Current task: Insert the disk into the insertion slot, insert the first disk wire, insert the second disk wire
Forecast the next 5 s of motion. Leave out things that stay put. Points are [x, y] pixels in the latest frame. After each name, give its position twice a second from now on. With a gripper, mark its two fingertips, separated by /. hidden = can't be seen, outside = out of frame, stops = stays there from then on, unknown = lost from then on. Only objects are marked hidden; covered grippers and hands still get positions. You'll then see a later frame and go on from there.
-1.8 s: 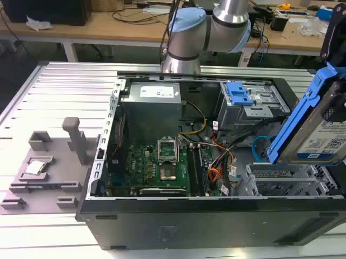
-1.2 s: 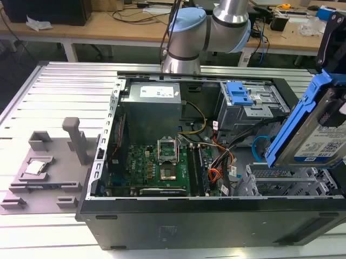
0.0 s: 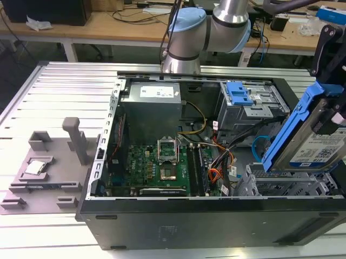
hard disk in blue caddy: [318, 134] [318, 135] [316, 136] [314, 136] [311, 137] [308, 138] [304, 140] [302, 143] [299, 147] [296, 150] [293, 153]
gripper: [314, 113]/[324, 126] [313, 114]/[323, 128] [312, 115]/[322, 129] [309, 116]/[319, 129] [305, 117]/[314, 130] [300, 119]/[309, 131] [298, 120]/[307, 133] [297, 122]/[306, 135] [294, 127]/[302, 139] [291, 131]/[299, 143] [289, 134]/[296, 147]

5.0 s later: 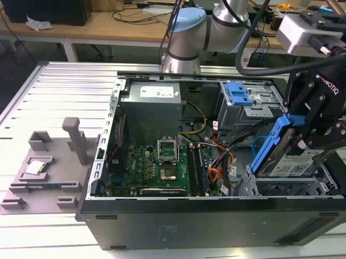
hard disk in blue caddy: [293, 153] [291, 156] [289, 158] [288, 160] [283, 166] [277, 176] [271, 185] stops
gripper: [289, 134]/[296, 147] [287, 137]/[294, 150] [285, 140]/[292, 152] [284, 142]/[290, 154] [283, 142]/[290, 155] [283, 142]/[290, 155] [283, 141]/[291, 156] [286, 147]/[288, 150] [286, 148]/[287, 149] [286, 148]/[287, 149] [292, 148]/[293, 148]

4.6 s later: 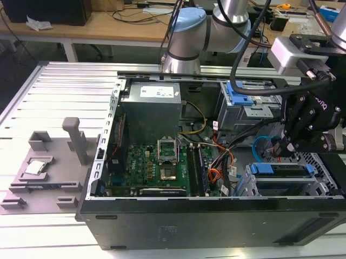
gripper: [287, 148]/[287, 149] [295, 148]/[295, 148] [306, 147]/[306, 148] [314, 148]/[314, 148] [315, 149]/[315, 149] [316, 149]/[316, 149] [316, 149]/[316, 149] [316, 149]/[316, 149] [315, 148]/[317, 151] [312, 143]/[320, 155] [304, 139]/[311, 151]

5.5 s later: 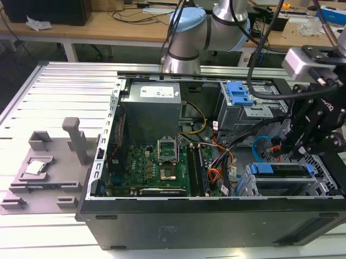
multicolored power wire with black connector: [282, 151] [282, 152] [282, 153] [283, 154] [286, 158] stops
gripper: [290, 140]/[296, 151] [288, 142]/[294, 152] [290, 145]/[292, 149] [290, 146]/[292, 149] [296, 149]/[298, 153] [296, 154]/[298, 157] [295, 154]/[297, 157] [295, 156]/[297, 159] [295, 157]/[297, 160] [294, 157]/[296, 161] [295, 154]/[299, 160]

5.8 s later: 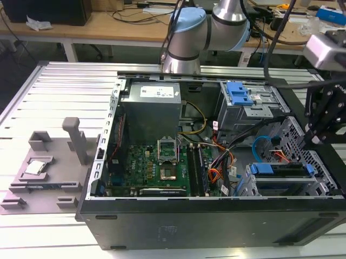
gripper: [306, 141]/[307, 142] [310, 138]/[310, 138] [310, 138]/[310, 138] [310, 137]/[310, 138] [309, 136]/[311, 139] [305, 133]/[311, 141] [292, 128]/[298, 136] [278, 129]/[283, 138] [274, 132]/[280, 140] stops

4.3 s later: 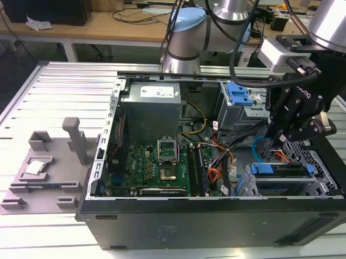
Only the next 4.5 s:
gripper: [273, 133]/[279, 141] [273, 134]/[279, 142] [275, 135]/[278, 140] [275, 135]/[278, 140] [274, 135]/[280, 142] [277, 140]/[283, 147] [279, 142]/[281, 145] [279, 143]/[281, 145] [278, 145]/[280, 148] [277, 147]/[279, 149]

